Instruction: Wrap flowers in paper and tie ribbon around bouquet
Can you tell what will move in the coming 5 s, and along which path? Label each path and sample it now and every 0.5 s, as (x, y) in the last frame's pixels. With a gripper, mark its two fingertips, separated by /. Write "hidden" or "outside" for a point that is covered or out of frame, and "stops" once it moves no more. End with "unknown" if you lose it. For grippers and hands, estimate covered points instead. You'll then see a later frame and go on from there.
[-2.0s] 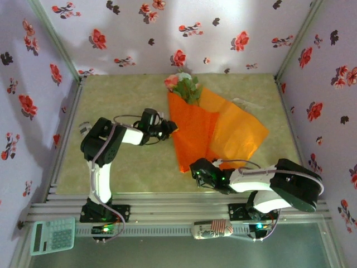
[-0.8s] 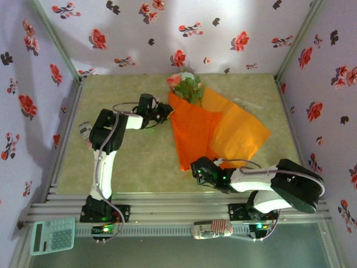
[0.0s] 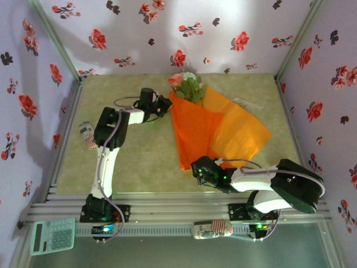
orange wrapping paper: (214, 131) (214, 131) (213, 131) (212, 132) (211, 134) (210, 136) (209, 135) (209, 135) (207, 132) (202, 130) (197, 128)
robot's left gripper: (172, 104)/(172, 104) (172, 100)/(172, 98) (171, 98)/(171, 98) (166, 98)/(168, 95) (162, 111)/(163, 109) (191, 155)/(191, 155) (190, 162)/(190, 162) (189, 165)/(189, 165) (189, 165)/(189, 165) (190, 163)/(190, 163) (197, 167)/(197, 167)
robot's right gripper: (192, 166)/(192, 166) (192, 166)/(192, 166) (191, 165)/(191, 166) (187, 166)/(187, 166) (195, 150)/(198, 162) (226, 159)/(232, 169) (222, 171)/(226, 178) (223, 168)/(224, 169) (220, 165)/(221, 165) (213, 157)/(213, 157) (201, 156)/(201, 156)

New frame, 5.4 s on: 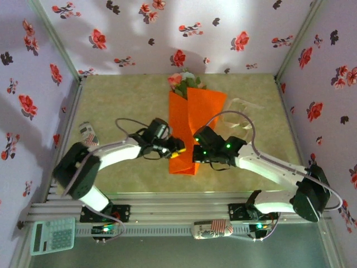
orange wrapping paper: (192, 127) (191, 127) (190, 128) (188, 128) (184, 129) stops
robot's left gripper: (181, 153)/(185, 149) (181, 142)/(190, 136) (187, 145)/(187, 145) (175, 147)/(175, 147) (169, 150)/(169, 150) (166, 151)/(166, 151) (165, 151)/(165, 151) (150, 160)/(161, 156) (159, 164)/(159, 164) stops
robot's right gripper: (196, 156)/(196, 156) (191, 156)/(192, 156) (188, 157)/(189, 157) (186, 151)/(197, 153) (193, 162)/(202, 167) (187, 162)/(194, 167) (187, 163)/(188, 164) (186, 160)/(186, 160) (185, 159)/(186, 160) (182, 158)/(187, 161) (186, 157)/(187, 157)

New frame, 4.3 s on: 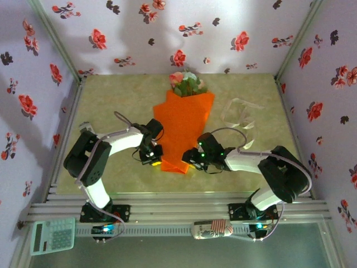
robot's left gripper: (158, 165)/(158, 165) (158, 164)/(158, 164) (157, 154)/(161, 152) (162, 157)/(170, 152) (164, 159)/(164, 159) stops
robot's right gripper: (183, 159)/(188, 163) (186, 156)/(186, 156) (187, 157)/(187, 157) (186, 156)/(186, 157) (185, 156)/(186, 157) (184, 150)/(189, 153) (188, 142)/(191, 144) (191, 133)/(193, 135) (195, 125)/(195, 125) (195, 118)/(195, 118) (195, 112)/(200, 117)

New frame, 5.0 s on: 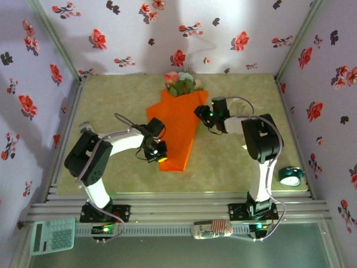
robot's right gripper: (195, 112)/(200, 117) (198, 116)/(199, 116) (200, 111)/(200, 111) (204, 105)/(204, 105) (205, 99)/(205, 100) (207, 96)/(207, 96) (205, 97)/(211, 105) (184, 140)/(190, 146) (191, 147)/(191, 147) (187, 156)/(188, 156) (183, 160)/(188, 164)

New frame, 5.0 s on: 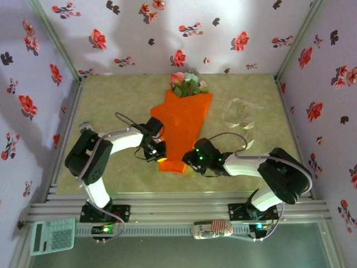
cream ribbon: (241, 119) (241, 119) (241, 119) (241, 119) (241, 119) (241, 119) (241, 119) (241, 119) (241, 119) (240, 119) (234, 116)
robot's left gripper: (164, 160)/(164, 160) (164, 160)/(164, 160) (164, 160)/(164, 160) (164, 160)/(164, 160) (164, 160)/(164, 160) (164, 160)/(165, 160) (161, 161)/(169, 157) (161, 153)/(171, 149) (160, 160)/(170, 157) (165, 159)/(170, 157) (167, 142)/(176, 136)
robot's right gripper: (184, 160)/(188, 164) (181, 162)/(188, 167) (181, 162)/(184, 166) (182, 168)/(182, 168) (180, 168)/(183, 171) (182, 166)/(182, 167) (219, 126)/(225, 135) (233, 110)/(240, 117) (227, 103)/(234, 108) (227, 100)/(227, 100) (205, 89)/(206, 89)

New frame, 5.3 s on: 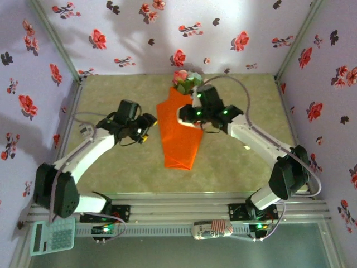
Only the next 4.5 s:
cream ribbon: (216, 126) (188, 143) (189, 144) (189, 144) (190, 146) (190, 141) (191, 138) (187, 138) (182, 139) (182, 139)
robot's left gripper: (148, 134)/(155, 122) (110, 130)/(117, 116) (148, 156)/(156, 143) (157, 159)/(160, 147) (158, 157)/(159, 154) (153, 145)/(153, 145) (133, 123)/(133, 123) (119, 126)/(120, 126) (127, 142)/(132, 130) (154, 148)/(158, 138)
robot's right gripper: (180, 115)/(180, 115) (129, 139)/(138, 139) (203, 116)/(212, 123) (230, 129)/(237, 137) (224, 141)/(230, 145) (229, 137)/(229, 137) (265, 113)/(266, 114) (266, 104)/(266, 104) (246, 116)/(253, 123) (219, 116)/(227, 123)

